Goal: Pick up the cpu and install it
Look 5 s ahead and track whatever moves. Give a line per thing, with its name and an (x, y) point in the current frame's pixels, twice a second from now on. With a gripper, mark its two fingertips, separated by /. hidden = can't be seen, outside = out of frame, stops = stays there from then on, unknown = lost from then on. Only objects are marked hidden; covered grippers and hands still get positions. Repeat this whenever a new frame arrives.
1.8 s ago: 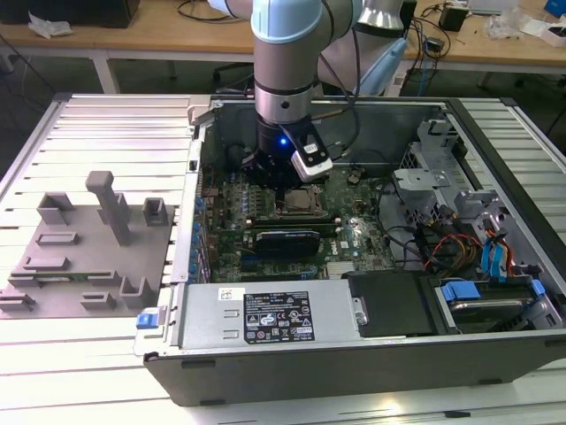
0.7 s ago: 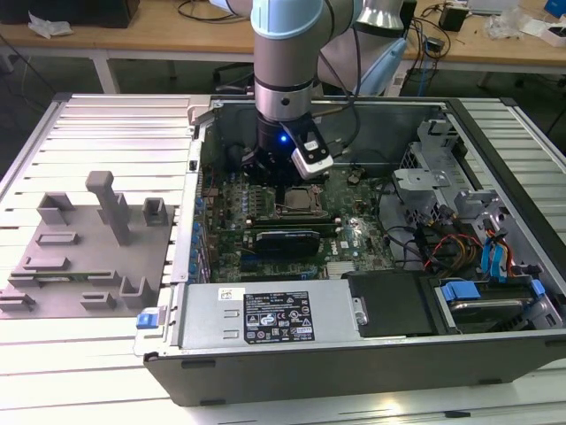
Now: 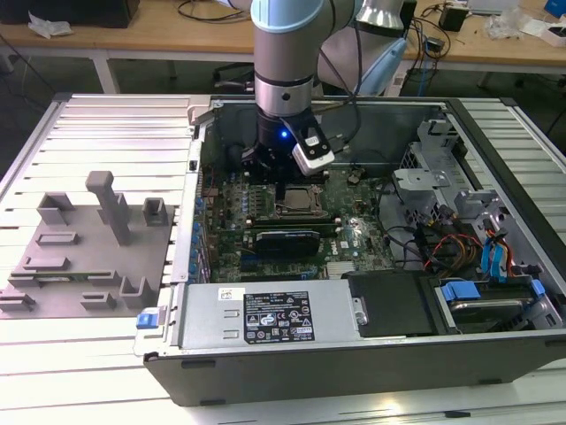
gripper: (281, 197)/(281, 197) (285, 196)/(284, 196) (298, 195)/(298, 195) (299, 193)/(299, 193) (300, 191)/(299, 191) (300, 191)/(299, 191) (300, 191)/(299, 191) (300, 189)/(300, 189) (300, 185)/(300, 185) stops

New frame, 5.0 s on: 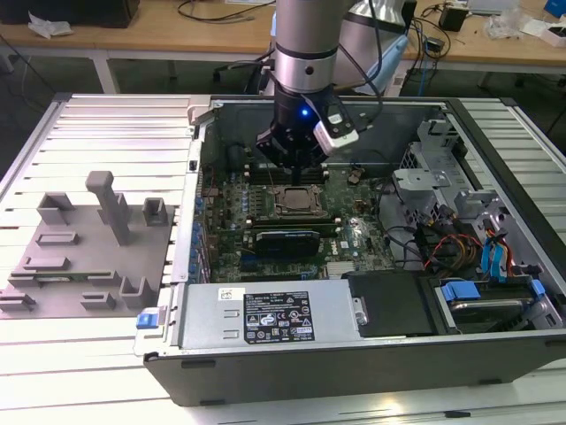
gripper: (296, 184)/(296, 184) (291, 184)/(291, 184) (284, 184)/(284, 184) (277, 185)/(276, 185) (269, 185)/(268, 185) (261, 185)/(261, 185) (258, 179)/(258, 179) (256, 172)/(256, 172) (256, 167)/(256, 167) (263, 167)/(263, 167) (271, 166)/(271, 166)

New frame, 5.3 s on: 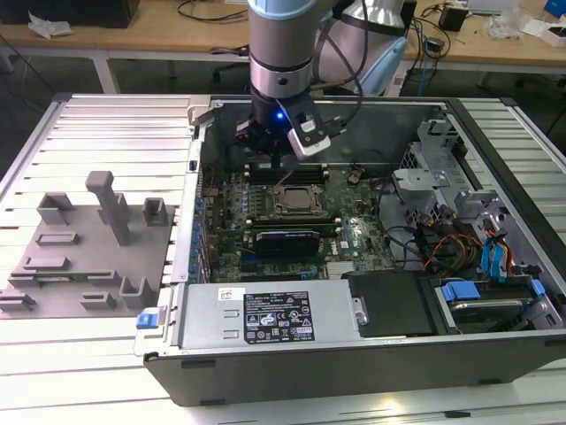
gripper: (275, 166)/(275, 166) (280, 167)/(280, 167) (280, 168)/(280, 168) (282, 172)/(281, 172) (286, 175)/(286, 175) (291, 178)/(291, 178) (292, 178)/(292, 178) stops

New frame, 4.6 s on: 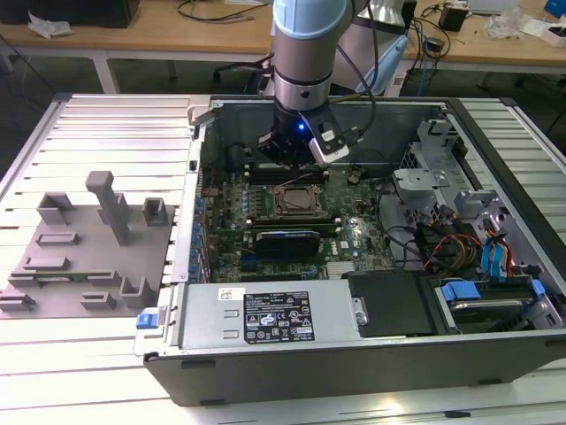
gripper: (294, 177)/(294, 177) (297, 177)/(296, 177) (298, 179)/(297, 179) (300, 180)/(299, 180) (302, 180)/(301, 180) (305, 180)/(304, 180) (305, 182)/(305, 182) (304, 181)/(304, 181) stops

